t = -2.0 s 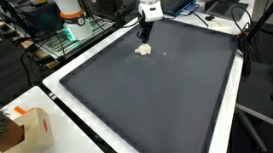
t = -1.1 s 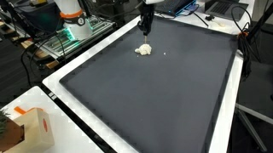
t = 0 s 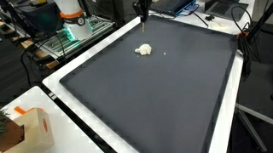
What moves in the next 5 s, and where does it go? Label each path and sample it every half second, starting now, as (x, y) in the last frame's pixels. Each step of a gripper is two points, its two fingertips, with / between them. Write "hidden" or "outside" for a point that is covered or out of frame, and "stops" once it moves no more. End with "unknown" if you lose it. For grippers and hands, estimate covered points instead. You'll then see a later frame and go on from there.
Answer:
thin wooden stick: (143, 26) (143, 22) (140, 30) (138, 38) (134, 46) (131, 49) (131, 51) (132, 53) (134, 53) (137, 52) (140, 50)
gripper: (143, 22)/(144, 21) (143, 17)/(144, 16) (142, 21)/(143, 20) (138, 33)/(140, 33) (135, 42)/(137, 42) (132, 44)/(134, 45) (133, 46)/(134, 47) (135, 48)/(136, 49) (136, 49)/(138, 50) (137, 49)/(139, 50) (141, 47)/(142, 48)

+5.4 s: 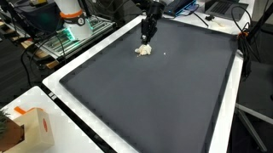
thin wooden stick: (142, 49) (144, 45) (145, 40) (146, 34) (146, 29) (147, 26) (150, 24) (154, 22) (155, 25) hidden hidden
gripper: (144, 44)/(145, 45) (146, 40)/(147, 40) (147, 35)/(147, 35) (146, 29)/(147, 29) (147, 25)/(147, 24) (147, 22)/(148, 21) (151, 21)/(151, 19) (155, 19)/(155, 18) (154, 23)/(154, 21) (152, 29)/(153, 27) (152, 32)/(153, 30)

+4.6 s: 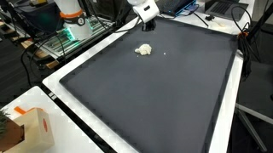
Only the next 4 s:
thin wooden stick: hidden hidden hidden (155, 39) (156, 38) (153, 37) (151, 36) (149, 33) (148, 29)
gripper: (152, 30)/(152, 28) (152, 33)/(153, 31) (153, 36)/(154, 34) (153, 38)/(154, 36) (154, 39)/(155, 37) (154, 39)/(156, 37) (151, 34)/(152, 32) (148, 29)/(149, 28) (148, 24)/(149, 23)

